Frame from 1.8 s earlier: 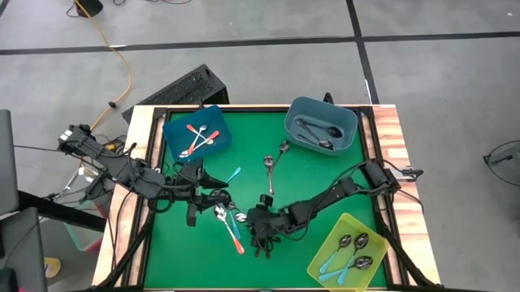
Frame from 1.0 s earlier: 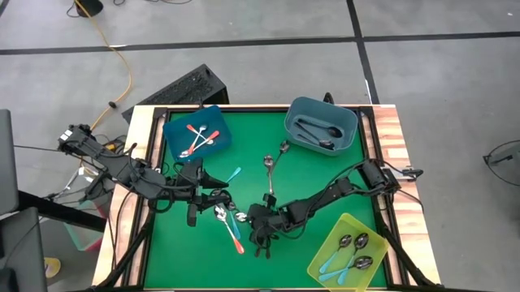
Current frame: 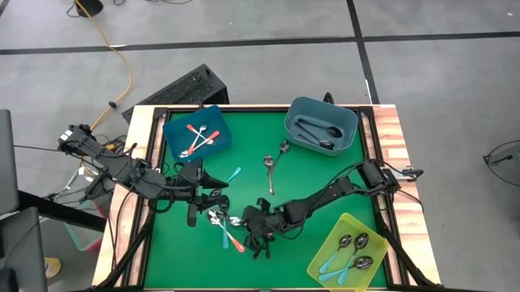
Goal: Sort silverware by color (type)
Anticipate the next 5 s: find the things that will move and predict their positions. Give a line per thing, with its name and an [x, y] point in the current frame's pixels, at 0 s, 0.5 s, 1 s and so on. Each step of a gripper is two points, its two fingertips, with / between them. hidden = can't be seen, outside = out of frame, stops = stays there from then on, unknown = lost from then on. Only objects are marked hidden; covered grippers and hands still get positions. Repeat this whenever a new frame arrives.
silver spoon with orange handle: [251, 225] [243, 208] [234, 191] [226, 174] [218, 158] [211, 141] [205, 131] [203, 132] [205, 130] stops
robot's left gripper: [228, 186]/[228, 197] [228, 186]/[228, 197] [228, 187]/[228, 198] [228, 187]/[228, 197] [198, 148]/[200, 157] [185, 131]/[188, 138] stops
robot's right gripper: [241, 226]/[241, 225] [241, 221]/[241, 220] [226, 207]/[226, 206] [217, 174]/[218, 173] [214, 152]/[214, 151] [205, 133]/[205, 132] [191, 128]/[192, 127] [195, 132]/[195, 131] [198, 131]/[199, 130] stops

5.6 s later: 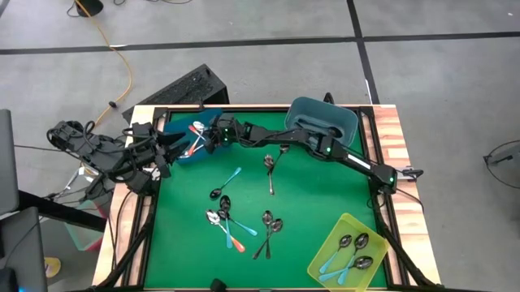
silver spoon with orange handle: [207, 135] [197, 138] [189, 139] stops
robot's left gripper: [186, 134]/[190, 141] [186, 135]/[190, 142] [187, 137]/[190, 143] [189, 142]/[192, 149] stops
robot's right gripper: [203, 133]/[204, 131] [202, 133]/[203, 131] [203, 112]/[205, 110] [257, 99]/[259, 96] [294, 142]/[296, 139] [280, 186]/[282, 184] [264, 178]/[272, 175] [266, 178]/[273, 174] [264, 181]/[272, 178] [271, 182]/[272, 182] [270, 183]/[271, 183]

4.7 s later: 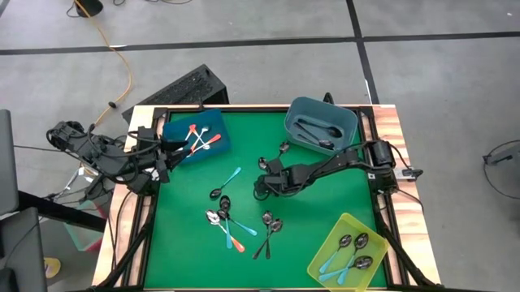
dark metal spoon: [270, 175] [273, 176] [276, 179] [284, 195] [288, 193] [288, 192] [288, 192] [289, 191] [287, 194] [271, 191] [268, 174]
robot's right gripper: [271, 184]/[271, 183] [270, 181]/[271, 181] [273, 181]/[273, 181] [287, 200]/[288, 198] [284, 200]/[290, 192] [281, 198]/[286, 190] [284, 197]/[289, 190] [288, 194]/[289, 193] [285, 195]/[285, 195] [267, 193]/[267, 193] [264, 175]/[264, 174]

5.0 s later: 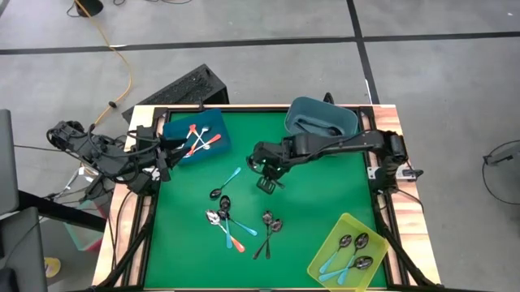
dark metal spoon: [268, 174] [287, 141] [305, 114] [319, 115] [322, 120] [323, 126] [323, 131] stops
robot's left gripper: [187, 140]/[191, 147] [187, 140]/[191, 147] [184, 134]/[189, 140] [180, 128]/[186, 133] [178, 125]/[183, 129] stops
robot's right gripper: [264, 175]/[264, 174] [282, 142]/[282, 142] [308, 113]/[308, 113] [320, 116]/[320, 116] [320, 119]/[321, 118] [322, 126]/[322, 126] [323, 132]/[324, 132] [322, 131]/[322, 131] [322, 134]/[323, 133] [322, 136]/[323, 134] [312, 127]/[314, 123]

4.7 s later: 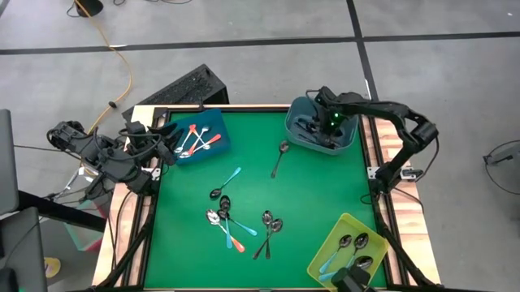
robot's left gripper: [177, 124]/[183, 128] [177, 124]/[183, 129] [174, 122]/[181, 126] [167, 115]/[175, 120] [165, 112]/[175, 119] [166, 111]/[176, 118] [167, 109]/[177, 116] [168, 107]/[177, 114] [177, 114]/[185, 123] [182, 123]/[188, 132] [188, 127]/[194, 136]
robot's right gripper: [321, 135]/[323, 131] [303, 122]/[303, 118] [321, 145]/[313, 141] [365, 180]/[355, 172] [390, 228]/[381, 222] [378, 257]/[370, 251] [377, 265]/[369, 257] [346, 239]/[340, 228] [272, 150]/[274, 145] [241, 200]/[241, 195] [248, 249]/[248, 244]

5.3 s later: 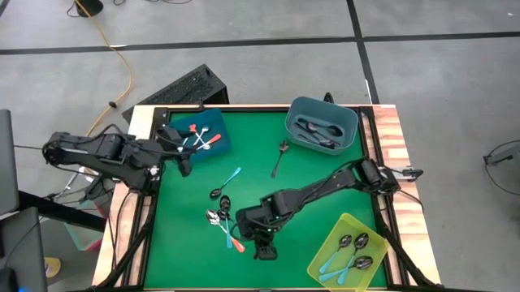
robot's left gripper: [195, 133]/[201, 142] [191, 135]/[196, 145] [176, 127]/[181, 136] stops
robot's right gripper: [257, 254]/[255, 244] [264, 247]/[258, 235] [270, 242]/[265, 230] [268, 241]/[263, 230] [269, 243]/[264, 231] [270, 239]/[266, 230] [268, 235]/[267, 232] [267, 234]/[266, 234] [264, 232]/[264, 231] [270, 218]/[270, 215] [270, 224]/[270, 215]

